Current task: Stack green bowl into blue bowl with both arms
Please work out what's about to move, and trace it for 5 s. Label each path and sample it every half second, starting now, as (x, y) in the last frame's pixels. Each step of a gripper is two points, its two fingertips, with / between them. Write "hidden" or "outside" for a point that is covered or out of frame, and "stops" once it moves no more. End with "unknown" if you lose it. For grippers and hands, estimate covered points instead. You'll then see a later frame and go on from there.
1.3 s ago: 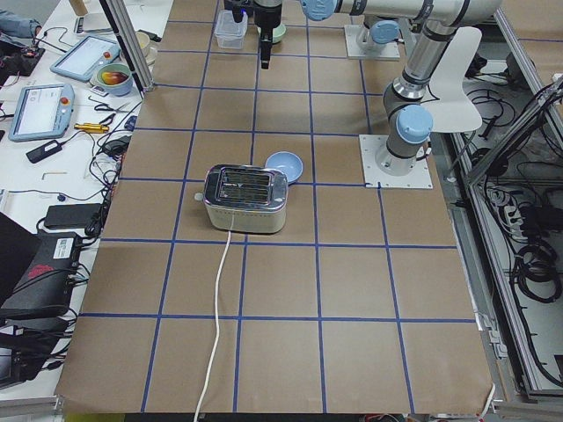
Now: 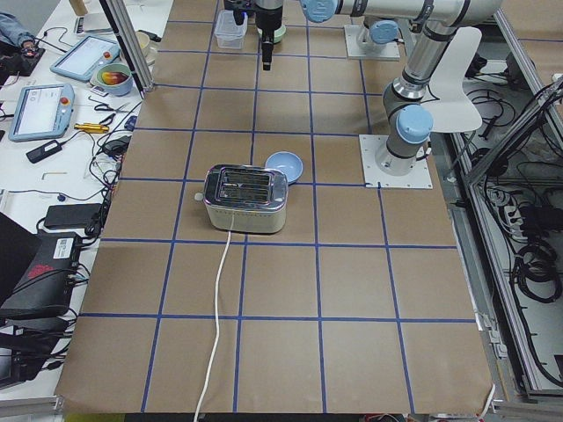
blue bowl: (284, 167) (284, 167) (284, 167) (284, 167) (284, 167) (280, 154) (271, 124) (263, 94) (256, 85) stops
right gripper: (267, 70)/(267, 67) (266, 73)/(266, 68) (274, 113)/(274, 108) (281, 144)/(280, 139) (285, 155)/(283, 150) (283, 147)/(280, 143) (273, 116)/(271, 113) (263, 85)/(263, 83) (257, 76)/(257, 74) (255, 76)/(255, 73) (248, 76)/(248, 72)

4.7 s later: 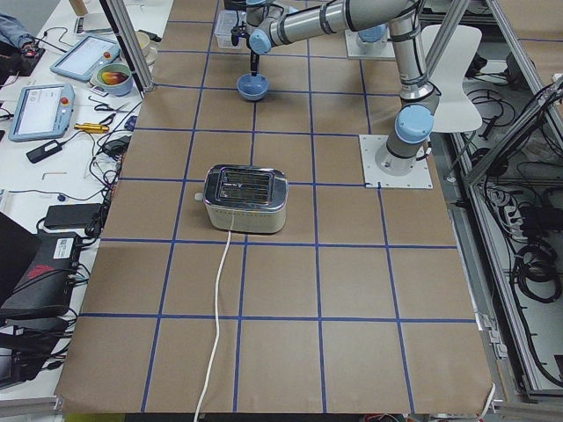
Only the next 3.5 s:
green bowl: hidden hidden hidden (246, 58) (248, 67) (251, 76) (252, 83) (252, 83)
right gripper: (254, 77)/(254, 74) (246, 76)/(246, 71) (247, 83)/(247, 79) (249, 89)/(249, 84) (252, 82)/(252, 78) (256, 76)/(256, 71) stops
left gripper: (270, 19)/(270, 17) (261, 23)/(261, 21) (253, 39)/(253, 36) (246, 53)/(246, 50) (248, 60)/(248, 57) (250, 68)/(249, 64) (253, 67)/(252, 63) (258, 46)/(257, 42)

